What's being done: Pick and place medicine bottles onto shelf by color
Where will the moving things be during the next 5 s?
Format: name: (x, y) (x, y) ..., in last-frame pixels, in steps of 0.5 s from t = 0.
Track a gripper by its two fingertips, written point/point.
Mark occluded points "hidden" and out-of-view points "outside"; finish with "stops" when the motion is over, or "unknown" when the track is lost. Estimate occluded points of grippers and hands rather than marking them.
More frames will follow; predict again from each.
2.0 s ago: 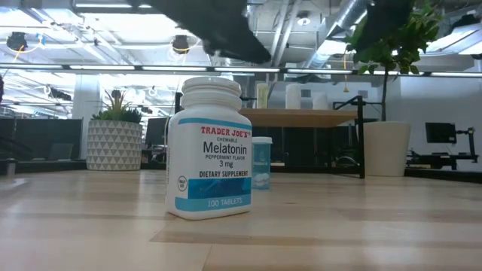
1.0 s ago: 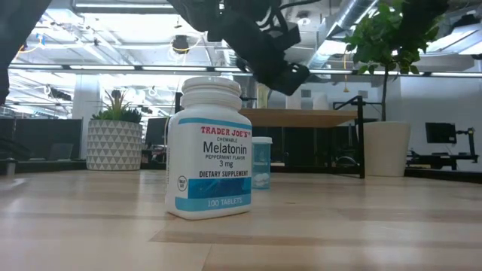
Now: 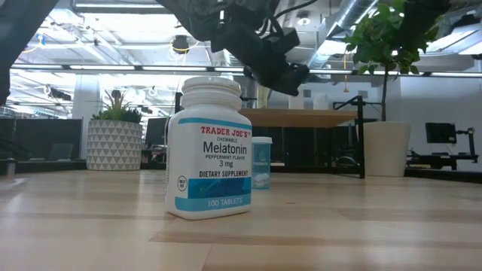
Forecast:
robot's left gripper: (297, 94)/(297, 94) (301, 76)/(301, 76) (221, 38)/(221, 38) (185, 44)/(185, 44) (182, 52)/(182, 52) stops
robot's right gripper: (392, 49)/(392, 50) (383, 48)/(383, 49) (340, 57)/(342, 57) (309, 85)/(310, 85) (280, 87)/(280, 87) (281, 92)/(281, 92) (287, 95)/(287, 95) (304, 100)/(305, 100) (297, 105)/(297, 105) (281, 99)/(281, 99) (289, 101)/(289, 101)

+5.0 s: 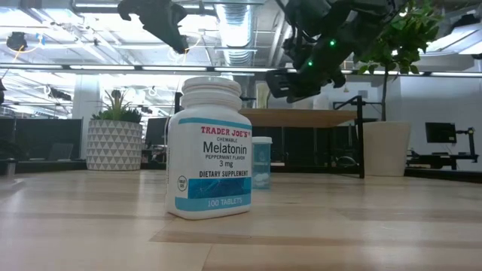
robot's left gripper: (183, 53)/(183, 53) (183, 53)/(183, 53) (187, 62)/(187, 62) (187, 62)/(187, 62) (187, 62)/(187, 62) (195, 59)/(193, 58) (199, 78)/(198, 78) (203, 85)/(205, 86) (205, 85)/(206, 85) (206, 88)/(207, 87) (209, 97)/(210, 96)
robot's right gripper: (289, 101)/(289, 101) (303, 105)/(303, 105) (313, 101)/(313, 101) (317, 102)/(317, 101) (302, 73)/(303, 73) (278, 34)/(283, 39) (287, 42)/(293, 48) (288, 44)/(294, 50) stops

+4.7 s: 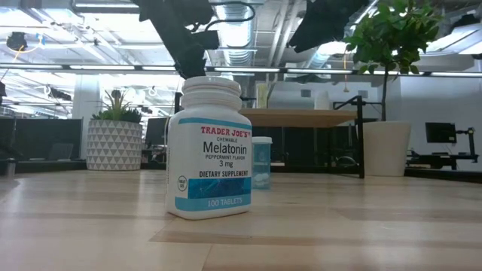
pink pill bottle: hidden hidden hidden (235, 84) (242, 77) (242, 87) (243, 93) stops
robot's left gripper: (208, 97)/(209, 96) (209, 96)/(210, 96) (222, 84)/(223, 84) (236, 79)/(238, 79) (243, 73)/(244, 72) (242, 74)/(243, 73) (244, 91)/(245, 90) stops

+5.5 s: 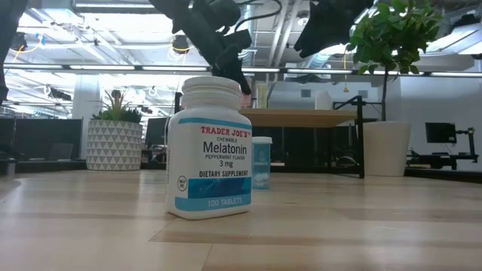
robot's left gripper: (248, 95)/(249, 94) (245, 94)/(247, 93) (241, 100)/(243, 100) (243, 98)/(244, 99) (243, 98)/(245, 99) (245, 98)/(247, 97) (246, 97)/(249, 96) (247, 91)/(252, 90) (242, 73)/(246, 70) (202, 80)/(204, 73) (167, 60)/(167, 48)
robot's right gripper: (295, 51)/(301, 57) (297, 52)/(303, 59) (297, 51)/(303, 58) (297, 51)/(303, 58) (297, 51)/(303, 58) (297, 51)/(303, 58) (297, 51)/(303, 58) (299, 53)/(305, 59) (300, 53)/(305, 59) (327, 54)/(323, 66) (311, 115)/(308, 120)

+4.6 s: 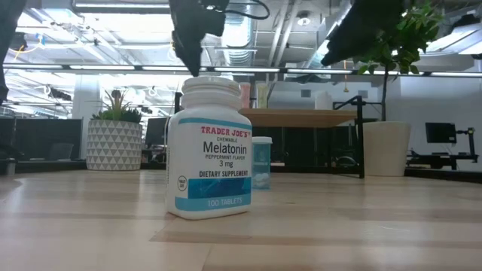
blue pill bottle: (260, 163) (260, 163) (260, 163) (260, 163) (261, 163) (261, 163) (257, 139) (248, 81) (278, 76) (279, 90) (278, 96)
robot's left gripper: (195, 78)/(197, 70) (165, 52)/(164, 40) (138, 29)/(135, 15) (121, 44)/(117, 31) (123, 47)/(119, 34) (123, 47)/(119, 34) (123, 47)/(119, 34) (127, 47)/(124, 34) (132, 46)/(129, 33) (135, 44)/(132, 31) (138, 43)/(135, 30)
robot's right gripper: (328, 53)/(323, 67) (307, 128)/(304, 131) (282, 148)/(283, 149) (260, 140)/(263, 142) (258, 141)/(261, 143) (259, 146)/(261, 147) (257, 140)/(258, 142) (245, 68)/(248, 73) (274, 64)/(278, 68) (275, 82)/(280, 83) (273, 89)/(277, 89)

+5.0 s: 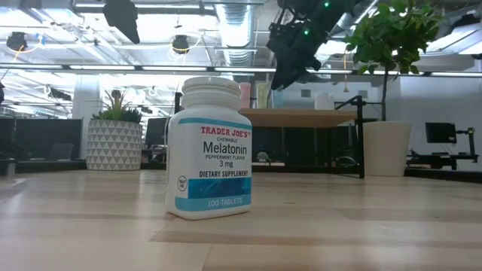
robot's left gripper: (138, 43)/(135, 30) (137, 44)/(135, 30) (137, 44)/(135, 30) (137, 44)/(135, 30) (137, 44)/(135, 30) (140, 49)/(138, 37) (149, 75)/(148, 66) (159, 80)/(155, 72) (156, 80)/(150, 73) (146, 81)/(140, 74) (122, 74)/(116, 60)
robot's right gripper: (273, 89)/(277, 89) (271, 89)/(278, 89) (272, 87)/(280, 88) (278, 53)/(286, 57) (374, 35)/(371, 43) outside outside (409, 172)/(418, 172) (257, 158)/(272, 159) (276, 139)/(287, 141) (452, 42)/(437, 49)

